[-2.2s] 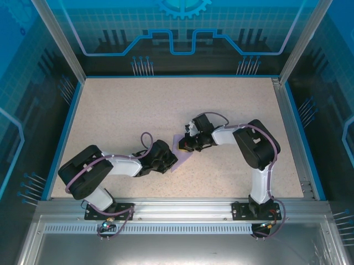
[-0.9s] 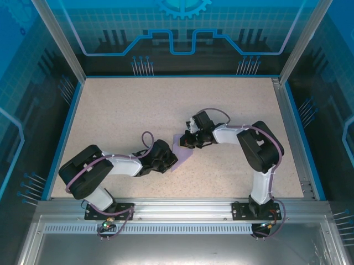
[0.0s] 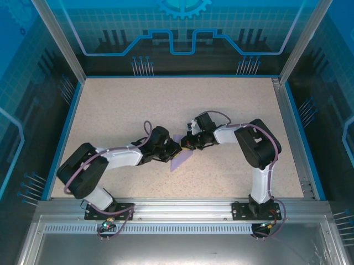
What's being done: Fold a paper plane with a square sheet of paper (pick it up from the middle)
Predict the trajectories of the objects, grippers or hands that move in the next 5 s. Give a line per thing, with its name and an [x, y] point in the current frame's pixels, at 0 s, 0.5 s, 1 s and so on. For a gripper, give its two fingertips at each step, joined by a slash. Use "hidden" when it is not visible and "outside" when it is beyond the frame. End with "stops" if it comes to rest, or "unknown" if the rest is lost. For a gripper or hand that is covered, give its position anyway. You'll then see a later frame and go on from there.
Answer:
robot's left gripper: [179, 152]/[181, 150] [178, 159]/[179, 157] [172, 168]/[174, 166] [168, 170]/[171, 168] [174, 167]/[177, 164] [168, 174]/[170, 172] [157, 166]/[164, 161] [169, 150]/[178, 147] [170, 152]/[179, 150] [170, 155]/[177, 153] [170, 155]/[175, 154]
robot's right gripper: [181, 147]/[181, 147] [181, 147]/[181, 147] [181, 147]/[181, 147] [181, 147]/[181, 147] [181, 147]/[181, 147] [181, 147]/[181, 147] [185, 144]/[187, 144] [196, 152]/[200, 155] [192, 153]/[196, 155] [190, 151]/[194, 154] [186, 148]/[190, 150]

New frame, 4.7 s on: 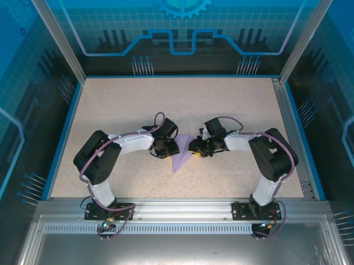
purple folded paper: [183, 150] [181, 150] [180, 150] [179, 149] [178, 149] [193, 143] [209, 138] [195, 146] [181, 154] stops
robot's left gripper: [170, 155]/[176, 153] [170, 155]/[174, 154] [170, 155]/[174, 154] [167, 156]/[171, 155] [166, 156]/[170, 154] [159, 152]/[164, 150] [143, 156]/[148, 152] [132, 161]/[138, 155] [146, 160]/[154, 154] [156, 158]/[164, 153] [157, 159]/[166, 153]
robot's right gripper: [189, 150]/[193, 153] [182, 139]/[187, 142] [183, 143]/[188, 146] [179, 145]/[184, 147] [176, 145]/[179, 147] [181, 138]/[182, 138] [204, 134]/[205, 133] [167, 156]/[179, 151] [184, 145]/[186, 145] [179, 150]/[181, 151] [182, 148]/[184, 150]

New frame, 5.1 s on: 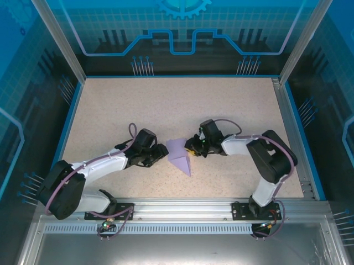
robot's left gripper: [157, 159]/[166, 153] [158, 160]/[166, 154] [161, 160]/[170, 154] [164, 157]/[172, 151] [167, 157]/[175, 150] [169, 156]/[176, 149] [172, 152]/[177, 146] [173, 150]/[178, 144] [173, 150]/[178, 143] [173, 147]/[177, 143] [175, 145]/[179, 140]
robot's right gripper: [185, 147]/[187, 150] [181, 153]/[182, 153] [184, 158]/[184, 158] [188, 159]/[189, 159] stops

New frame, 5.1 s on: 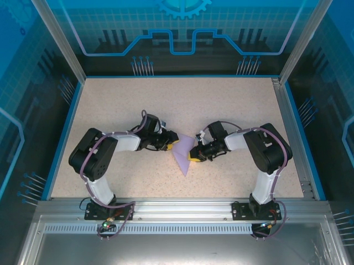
robot's left gripper: [175, 144]/[179, 141] [175, 145]/[175, 145] [174, 153]/[175, 153] [169, 153]/[170, 152] [168, 154]/[172, 150] [169, 152]/[174, 147] [171, 150]/[174, 147] stops
robot's right gripper: [189, 159]/[189, 159] [189, 158]/[190, 159] [194, 149]/[196, 150] [187, 158]/[189, 159] [190, 161]/[192, 162] [191, 161]/[192, 161] [191, 160]/[192, 161] [193, 156]/[196, 158] [186, 165]/[193, 160] [182, 172]/[186, 165] [185, 167]/[187, 163]

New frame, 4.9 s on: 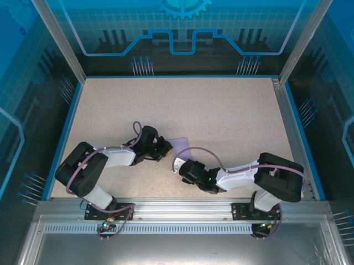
purple folded paper: [181, 153] [181, 153] [178, 153] [176, 152] [176, 151] [176, 151] [176, 151] [175, 149] stops
robot's left gripper: [172, 149]/[172, 148] [171, 149]/[172, 148] [167, 152]/[173, 145] [166, 151]/[170, 145] [165, 152]/[167, 149] [164, 151]/[165, 150] [164, 150]/[164, 150] [157, 151]/[162, 144] [149, 151]/[155, 144] [150, 153]/[156, 146] [154, 151]/[159, 145]
robot's right gripper: [184, 167]/[187, 162] [185, 165]/[187, 162] [184, 163]/[184, 163] [182, 162]/[182, 162] [183, 162]/[183, 162] [182, 163]/[183, 162] [183, 163]/[184, 162] [184, 161]/[184, 161] [185, 157]/[185, 157] stops

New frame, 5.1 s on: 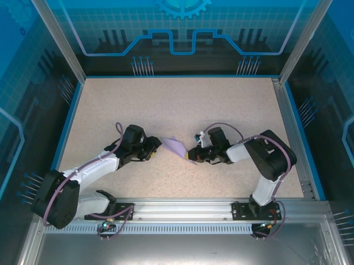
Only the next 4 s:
robot's left gripper: [155, 151]/[160, 144] [163, 153]/[168, 148] [167, 153]/[172, 149] [174, 151]/[178, 146] [178, 150]/[183, 145] [178, 148]/[184, 143] [178, 151]/[183, 146] stops

